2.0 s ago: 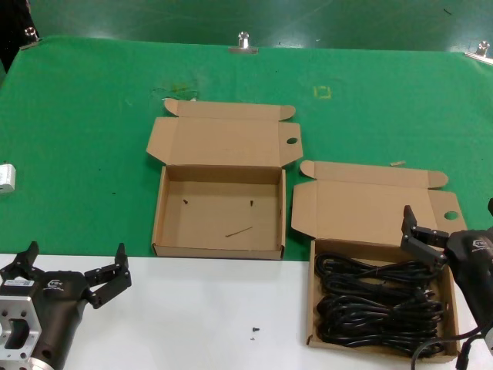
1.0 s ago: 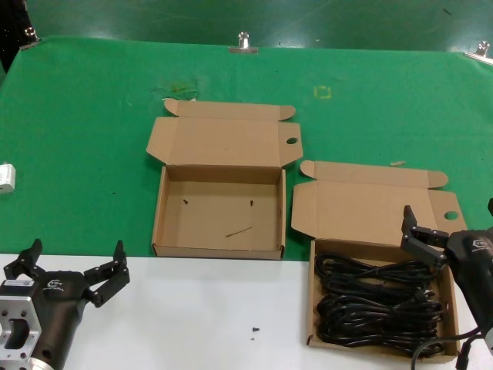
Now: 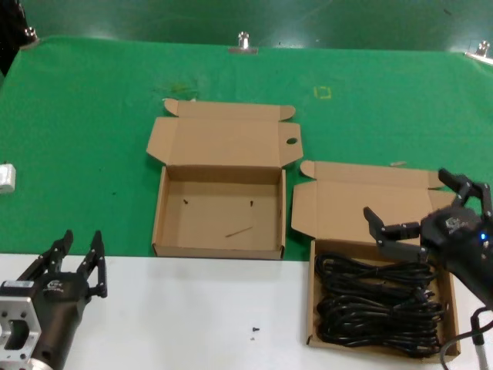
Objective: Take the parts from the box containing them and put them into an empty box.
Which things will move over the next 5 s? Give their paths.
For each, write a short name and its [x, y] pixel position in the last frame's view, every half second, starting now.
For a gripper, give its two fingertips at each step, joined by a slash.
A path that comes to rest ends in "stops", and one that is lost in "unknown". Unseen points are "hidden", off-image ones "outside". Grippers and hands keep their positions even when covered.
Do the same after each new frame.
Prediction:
coiled black power cable: [380, 311] [380, 311] [380, 311] [380, 311] [380, 311] [380, 311] [380, 311] [380, 311] [379, 309] [374, 297] [362, 271]
robot's left gripper: [72, 234]/[103, 236] [83, 233]/[93, 234] [86, 234]/[91, 234] [86, 234]/[91, 234] [86, 235]/[91, 235] [86, 235]/[91, 235] [86, 235]/[91, 235] [87, 240]/[91, 240] stops
robot's right gripper: [367, 214]/[438, 176] [351, 259]/[394, 188] [388, 354]/[377, 263] [406, 368]/[378, 282] [392, 352]/[366, 275] [380, 340]/[359, 267] [377, 344]/[357, 271] [375, 343]/[358, 279] [367, 330]/[357, 290] [363, 322]/[359, 304] [358, 308]/[355, 295]

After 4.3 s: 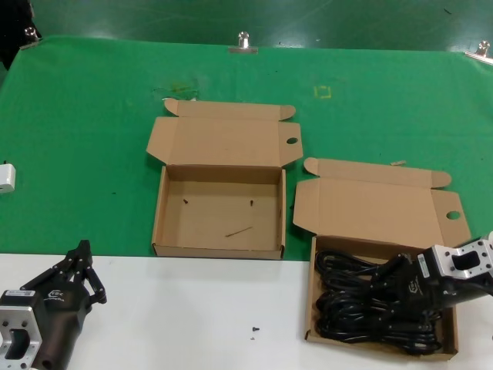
coiled black power cable: [378, 308] [367, 282] [355, 256] [336, 227] [288, 212] [244, 197] [231, 196] [226, 207] [225, 212] [214, 218] [211, 219]
robot's right gripper: [366, 326]/[359, 297] [362, 319]/[358, 306] [355, 285]/[352, 272] [319, 232]/[318, 220] [264, 214]/[264, 201] [227, 203]/[228, 190] [214, 199]/[215, 187] [210, 215]/[211, 203] [208, 216]/[210, 203] [207, 215]/[210, 193] [218, 205]/[227, 158]

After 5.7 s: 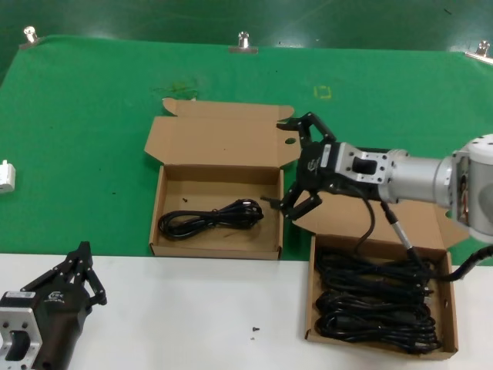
robot's left gripper: [87, 244]/[91, 244] [86, 244]/[92, 244] [80, 244]/[97, 245] [68, 246]/[108, 248] [51, 251]/[119, 253] [44, 253]/[123, 256] stops
robot's right gripper: [263, 199]/[278, 132] [275, 190]/[294, 120] [275, 190]/[294, 120] [272, 195]/[294, 128] [270, 207]/[303, 148] [282, 213]/[329, 164] [312, 215]/[371, 179] [359, 214]/[431, 194] [395, 212]/[475, 202] stops

